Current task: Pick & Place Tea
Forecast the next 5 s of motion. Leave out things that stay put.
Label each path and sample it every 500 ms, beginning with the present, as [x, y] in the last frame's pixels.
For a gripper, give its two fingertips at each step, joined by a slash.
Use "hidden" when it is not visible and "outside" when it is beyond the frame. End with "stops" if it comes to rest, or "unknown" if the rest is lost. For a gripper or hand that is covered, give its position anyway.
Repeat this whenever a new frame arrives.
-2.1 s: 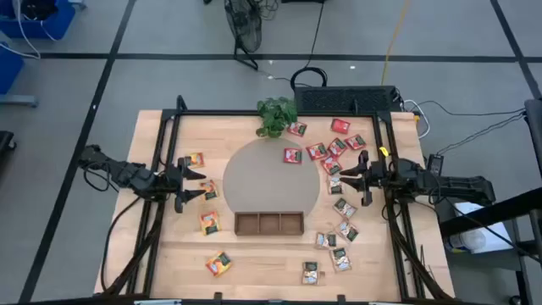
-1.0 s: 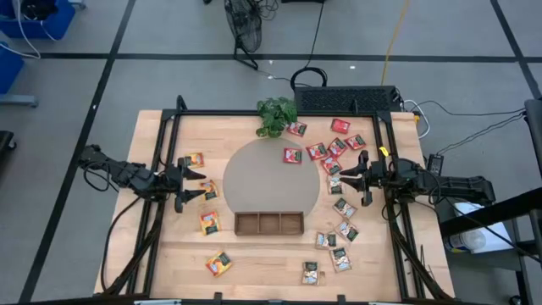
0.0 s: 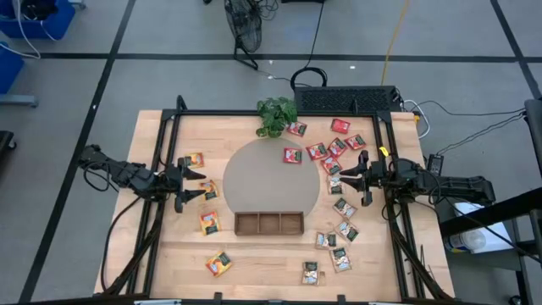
robot's left gripper: [208, 177]/[207, 191] [208, 177]/[207, 191] [208, 177]/[207, 191] [208, 177]/[207, 191] [208, 177]/[207, 191] [201, 158]/[207, 172] [198, 152]/[203, 164] [194, 146]/[198, 156] [196, 155]/[206, 161] [191, 156]/[203, 159] [194, 160]/[206, 162]

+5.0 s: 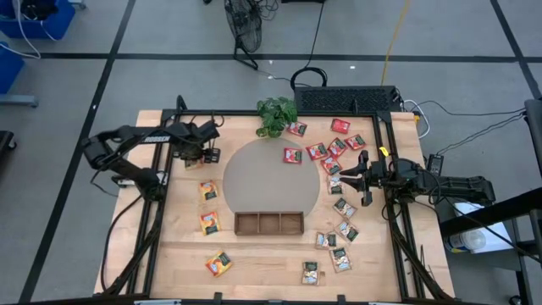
yellow tea packet: [194, 160] [195, 160] [196, 161] hidden [250, 213] [247, 214] hidden hidden hidden hidden hidden
robot's left gripper: [194, 160]/[206, 162] [199, 161]/[204, 162] [216, 157]/[217, 158] [250, 210]/[250, 211] [257, 220]/[257, 222] [248, 216]/[248, 219] [246, 214]/[246, 224] [247, 208]/[247, 218] [242, 203]/[242, 211] [243, 210]/[242, 217] [243, 211]/[242, 217]

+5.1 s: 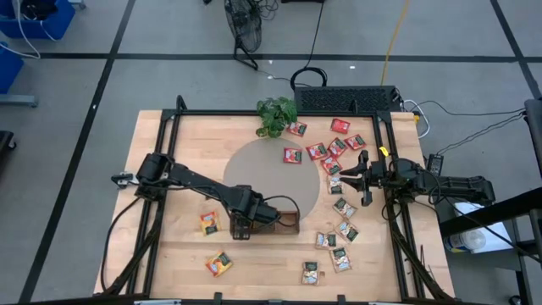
robot's left gripper: [242, 212]/[242, 217] [244, 213]/[243, 215] [246, 211]/[245, 213] [247, 210]/[246, 215] [246, 211]/[246, 211] [247, 204]/[247, 204] [247, 211]/[247, 212] [245, 213]/[245, 213] [245, 209]/[245, 209] [245, 206]/[246, 210] [239, 193]/[240, 200]

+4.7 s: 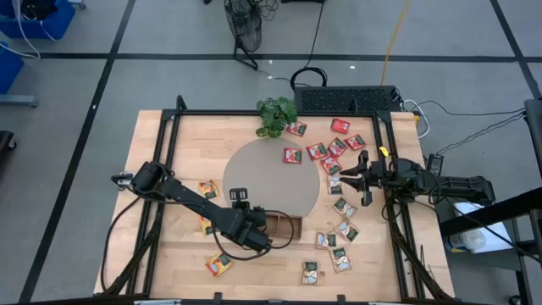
robot's left gripper: [245, 205]/[245, 210] [228, 185]/[230, 192] [213, 184]/[218, 187] [199, 183]/[204, 186] [198, 181]/[204, 184] [204, 188]/[209, 191] [216, 182]/[220, 185] [220, 184]/[224, 188] [230, 190]/[234, 194] [226, 177]/[228, 184] [222, 181]/[226, 187]

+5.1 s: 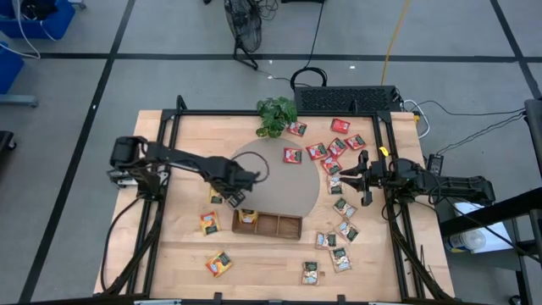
yellow tea packet: [217, 194] [217, 194] [216, 195] [214, 196] [212, 198] [211, 199] [214, 193] [235, 173] [259, 167] [265, 172] [261, 169]
robot's left gripper: [220, 186]/[224, 191] [206, 186]/[215, 196] [208, 184]/[218, 197] [220, 185]/[227, 196] [213, 188]/[220, 198] [209, 192]/[214, 199] [210, 187]/[211, 188] [228, 164]/[229, 164] [259, 159]/[260, 159] [264, 167]/[264, 167] [260, 164]/[260, 165]
robot's right gripper: [338, 180]/[338, 176] [338, 180]/[338, 176] [338, 180]/[338, 176] [338, 180]/[338, 176] [338, 180]/[338, 176] [338, 180]/[338, 176] [338, 180]/[338, 176] [338, 180]/[338, 176] [338, 180]/[338, 176] [346, 172]/[345, 168] [352, 168]/[351, 164]

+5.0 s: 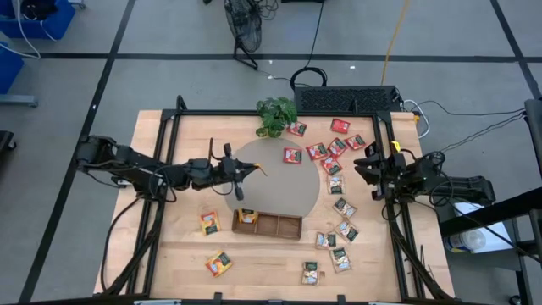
yellow tea packet: [261, 169] [262, 165] [261, 160] [262, 160] [262, 161] [263, 163] [270, 170] [278, 179] [286, 188] [287, 189] hidden
robot's left gripper: [259, 164]/[260, 165] [260, 161]/[260, 162] [258, 155]/[259, 156] [258, 157]/[259, 157] [258, 157]/[259, 157] [258, 156]/[259, 158] [259, 156]/[260, 159] [276, 170]/[277, 179] [286, 179]/[287, 190] stops
robot's right gripper: [352, 168]/[351, 163] [325, 167]/[326, 164] [276, 174]/[277, 168] [265, 175]/[268, 161] [261, 168]/[264, 158] [263, 163]/[264, 163] [286, 176]/[286, 176] [292, 189]/[292, 189] stops

